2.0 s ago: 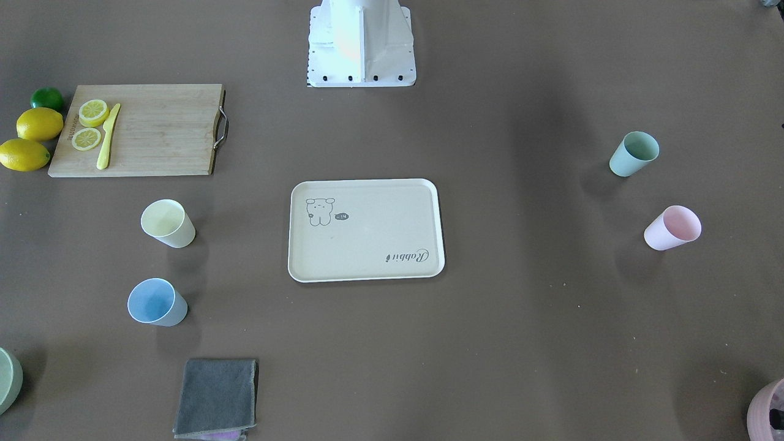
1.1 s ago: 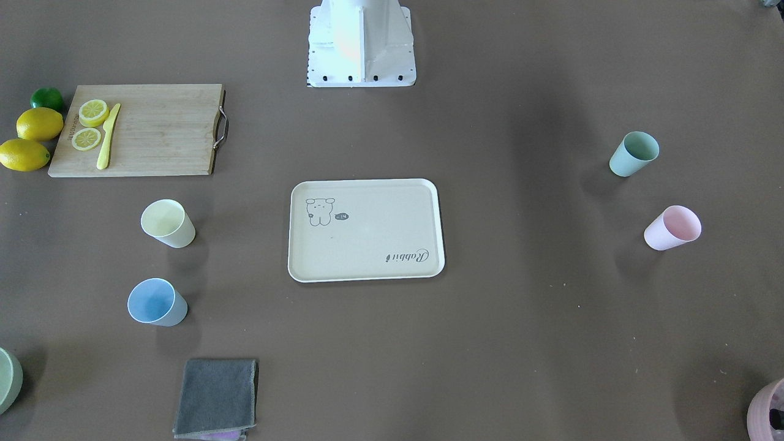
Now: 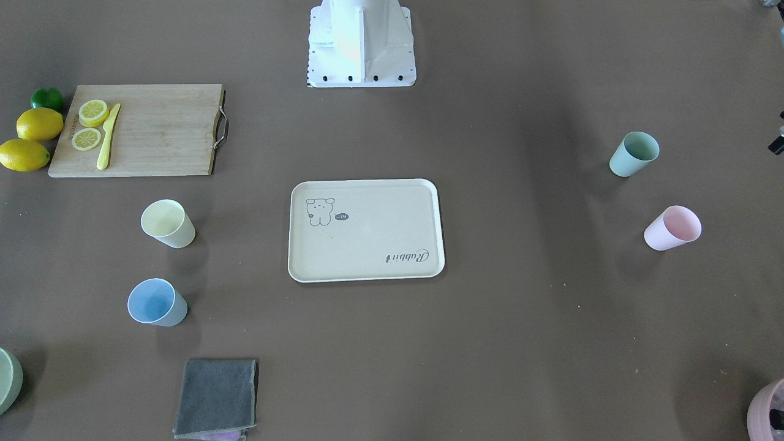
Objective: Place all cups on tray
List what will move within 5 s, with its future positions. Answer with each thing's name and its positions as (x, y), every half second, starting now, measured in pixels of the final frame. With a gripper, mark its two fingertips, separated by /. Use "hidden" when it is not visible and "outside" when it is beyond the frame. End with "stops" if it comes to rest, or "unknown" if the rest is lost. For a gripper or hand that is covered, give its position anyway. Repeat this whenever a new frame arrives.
green cup: (633, 154) (633, 154) (633, 154) (633, 154) (627, 154) (610, 152) (593, 151) (536, 149) (476, 147) (453, 146) (430, 145)
robot's left gripper: outside/(774, 154) (744, 162)/(704, 149) (703, 162)/(664, 152) (677, 154)/(643, 146) (657, 152)/(648, 149) (642, 145)/(641, 145) (622, 153)/(621, 152) (570, 151)/(569, 151) (496, 147)/(495, 147) (461, 140)/(460, 140) (445, 142)/(444, 142)
robot's right gripper: outside (7, 168)/outside (51, 181)/outside (59, 183)/(3, 184) (69, 182)/(15, 184) (102, 182)/(51, 184) (145, 203)/(103, 205) (158, 212)/(121, 215) (150, 218)/(115, 220) (155, 228)/(122, 229) (165, 229)/(136, 228)

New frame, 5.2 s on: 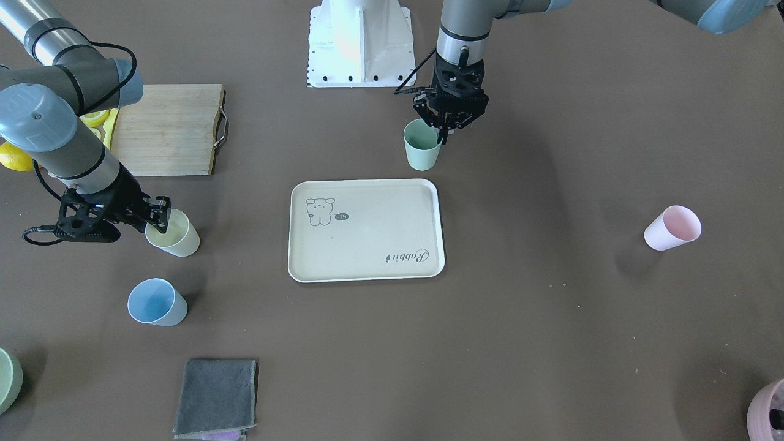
green cup: (421, 145) (420, 168) (418, 190) (419, 197) stops
pale yellow cup: (173, 233) (174, 231) (175, 229) (186, 215) (207, 202) (249, 190) (294, 189) (311, 195) (320, 201) stops
robot's left gripper: (441, 144)/(440, 144) (436, 157)/(435, 157) (438, 189)/(437, 189) (437, 203)/(436, 203) (444, 200)/(419, 198) (488, 202)/(440, 195) (620, 226)/(564, 214) (738, 248)/(678, 232) (770, 273)/(714, 256) (772, 268)/(718, 252) (757, 243)/(710, 232)
robot's right gripper: (167, 228)/(144, 228) (163, 228)/(154, 228) (162, 227)/(157, 227) (165, 218)/(164, 218) (182, 202)/(181, 202) (222, 189)/(220, 189) (279, 184)/(278, 184) (297, 192)/(296, 192) (308, 198)/(306, 197) (316, 200)/(301, 198) (329, 196)/(285, 192)

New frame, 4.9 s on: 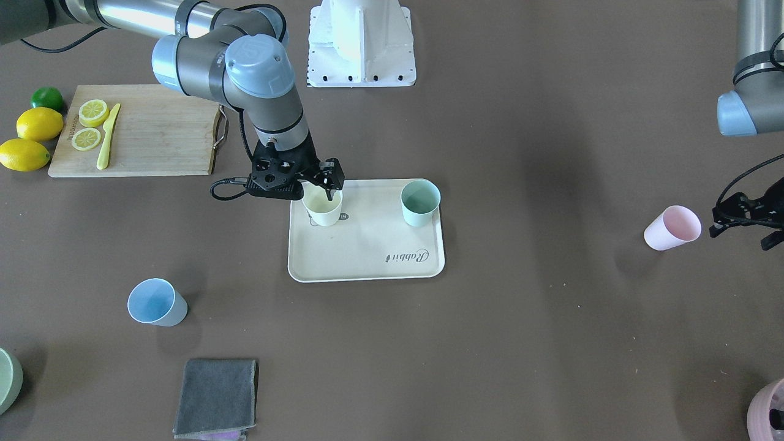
pink cup: (673, 228) (673, 228) (667, 225) (655, 219) (622, 207) (588, 195) (538, 200) (481, 214) (453, 222) (437, 227) (422, 232)
blue cup: (157, 303) (157, 303) (157, 303) (157, 303) (157, 303) (157, 303) (163, 296) (172, 286) (208, 272) (254, 255) (300, 239)
robot's left gripper: (761, 246)/(713, 234) (731, 238)/(687, 229) (711, 232)/(677, 224) (676, 225)/(675, 225) (661, 197)/(659, 197) (618, 195)/(617, 195) (555, 203)/(554, 203) (495, 218)/(494, 218) (464, 235)/(463, 235) (446, 236)/(445, 235) (437, 234)/(436, 234)
robot's right gripper: (328, 197)/(288, 193) (308, 196)/(260, 194) (224, 205)/(170, 208) (162, 230)/(104, 236) (150, 260)/(93, 266) (144, 302)/(104, 307) (144, 303)/(120, 305) (156, 293)/(154, 293) (195, 255)/(192, 255) (281, 223)/(279, 222) (301, 225)/(299, 225)

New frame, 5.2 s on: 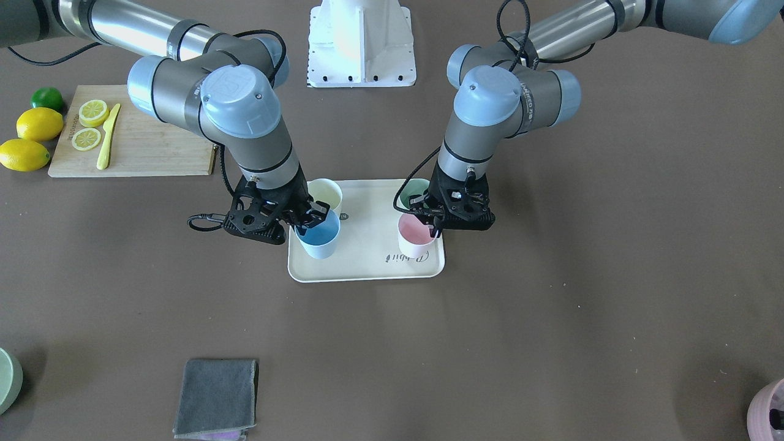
robot's left gripper: (435, 235)/(434, 235) (433, 235)/(432, 235) (433, 235)/(432, 235) (434, 235)/(432, 235) (443, 235)/(423, 234) (462, 232)/(417, 230) (541, 217)/(493, 211) (723, 198)/(666, 187) outside outside outside
robot's right gripper: (303, 230)/(301, 229) (307, 237)/(306, 236) (311, 239)/(310, 239) (314, 243)/(311, 242) (328, 244)/(298, 240) (322, 240)/(276, 234) (215, 200)/(161, 200) (41, 188)/outside outside outside outside

